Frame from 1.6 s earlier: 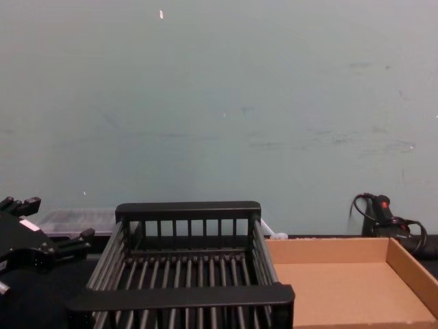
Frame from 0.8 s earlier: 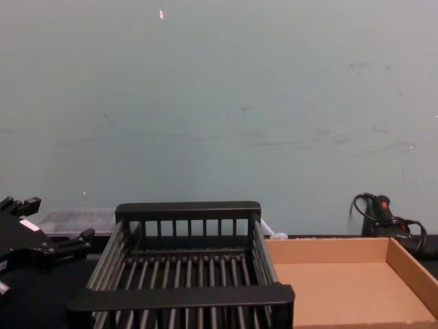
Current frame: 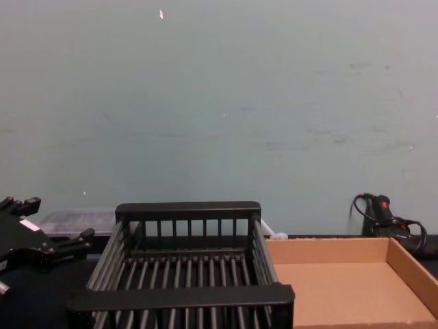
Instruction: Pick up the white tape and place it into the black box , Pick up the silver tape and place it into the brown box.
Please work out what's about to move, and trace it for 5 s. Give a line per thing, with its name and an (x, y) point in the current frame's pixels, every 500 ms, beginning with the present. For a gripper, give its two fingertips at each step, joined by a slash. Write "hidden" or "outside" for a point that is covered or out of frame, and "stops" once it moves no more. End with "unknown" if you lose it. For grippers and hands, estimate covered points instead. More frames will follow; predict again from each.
white tape roll: hidden hidden hidden (420, 308) (394, 281) (351, 250) (301, 232) (258, 225) (242, 242) (243, 276) (243, 282)
right gripper: outside outside outside (435, 292)/(437, 287) (406, 261)/(410, 255) (360, 230)/(364, 223) (312, 212)/(317, 205) (269, 205)/(275, 198) (247, 204)/(258, 193) (238, 208)/(259, 189) (233, 215)/(266, 184)

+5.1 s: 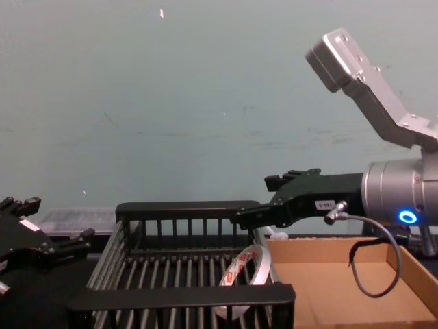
right gripper: (233, 217)/(268, 183) (250, 200)/(289, 169) (296, 216)/(333, 180) (341, 266)/(379, 244) (385, 316)/(426, 308) outside outside outside outside outside outside

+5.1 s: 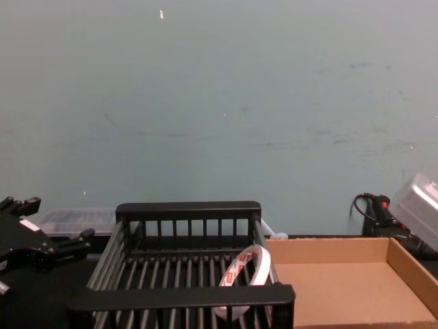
silver tape roll: hidden hidden (344, 328) (350, 317) (360, 298) (370, 279) (371, 295) (371, 306) stops
right gripper: outside outside (346, 325)/(354, 315) (353, 310)/(360, 301) (363, 286)/(371, 278) (374, 263)/(382, 255) (368, 260)/(388, 249) (363, 261)/(394, 244) (361, 259)/(400, 239) (378, 257)/(417, 239) (394, 254)/(434, 239)

